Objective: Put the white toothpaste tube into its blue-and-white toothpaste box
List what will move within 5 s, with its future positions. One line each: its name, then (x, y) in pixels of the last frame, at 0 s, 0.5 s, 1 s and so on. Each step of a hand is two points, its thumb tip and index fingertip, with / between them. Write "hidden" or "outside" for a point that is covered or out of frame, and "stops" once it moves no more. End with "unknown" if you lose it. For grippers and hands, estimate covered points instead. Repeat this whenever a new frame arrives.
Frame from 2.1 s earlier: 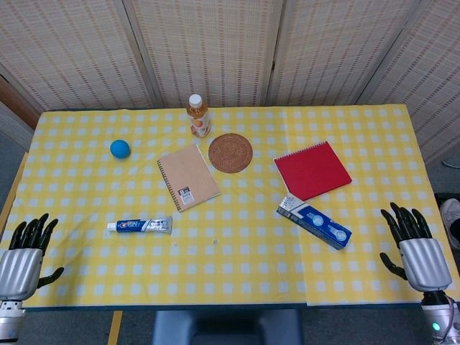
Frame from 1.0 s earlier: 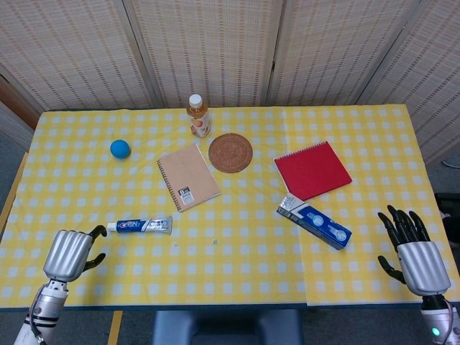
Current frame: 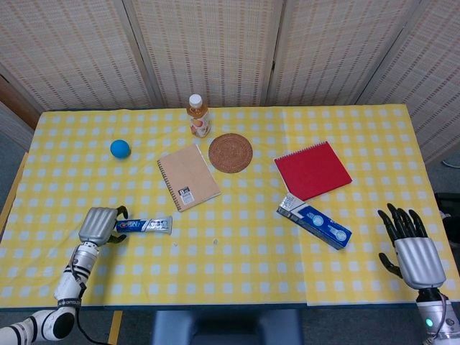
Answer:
white and blue toothpaste tube: (140, 226) (143, 226) (148, 226) (150, 226) (154, 222) (157, 216) (152, 211) (146, 209) (142, 208) (146, 203) (156, 186)
blue-and-white toothpaste box: (314, 221) (314, 221) (314, 221) (314, 221) (314, 221) (314, 221) (314, 221) (314, 221) (310, 222) (299, 218) (268, 225)
left hand: (126, 236)/(126, 217) (137, 233)/(138, 216) (149, 233)/(150, 218) (156, 233)/(157, 219) (160, 227)/(158, 213) (160, 221)/(154, 209) (155, 215)/(148, 202) (149, 213)/(142, 201) (145, 212)/(138, 199) (149, 208)/(142, 194) (158, 190)/(150, 176)
right hand: (380, 254)/(378, 211) (382, 252)/(380, 208) (384, 251)/(385, 208) (385, 251)/(384, 208) (375, 252)/(372, 209) (347, 246)/(346, 205) (320, 236)/(323, 198) (313, 235)/(317, 203) (309, 233)/(312, 208) (302, 231)/(303, 205) (277, 239)/(272, 212)

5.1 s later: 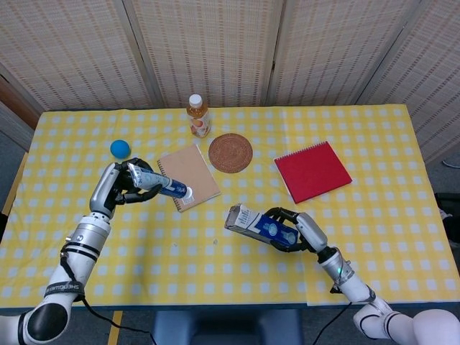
white and blue toothpaste tube: (158, 182) (164, 178) (173, 181) (182, 183) (192, 189) (203, 197) (206, 198) hidden hidden hidden hidden
blue-and-white toothpaste box: (261, 226) (251, 219) (241, 215) (233, 214) (230, 213) (227, 211) (226, 211) (233, 211) (252, 215) (274, 225) (283, 235)
left hand: (160, 185)/(152, 172) (167, 181)/(158, 166) (176, 184)/(166, 166) (185, 185)/(174, 167) (194, 190)/(183, 171) (205, 198)/(193, 178) (209, 202)/(195, 168) (201, 205)/(180, 147) (157, 209)/(143, 148) (118, 220)/(116, 166) (114, 229)/(115, 179)
right hand: (271, 241)/(264, 214) (261, 235)/(255, 207) (251, 231)/(246, 203) (244, 229)/(239, 201) (241, 228)/(236, 199) (239, 227)/(234, 197) (235, 229)/(231, 198) (243, 229)/(237, 198) (262, 230)/(255, 201) (282, 238)/(275, 213) (292, 245)/(283, 211)

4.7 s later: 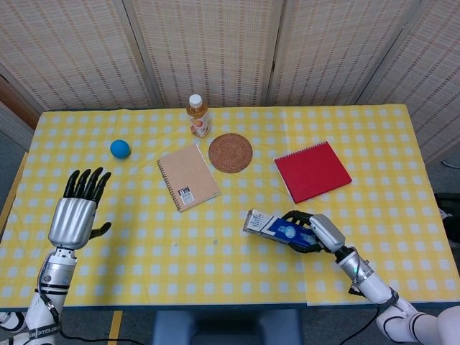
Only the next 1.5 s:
left hand: (110, 224)/(110, 172) (116, 233)/(118, 183) (98, 241)/(96, 190) (63, 267)/(55, 216)
right hand: (289, 243)/(282, 218) (294, 246)/(285, 206) (320, 234)/(310, 194) (385, 239)/(387, 194)

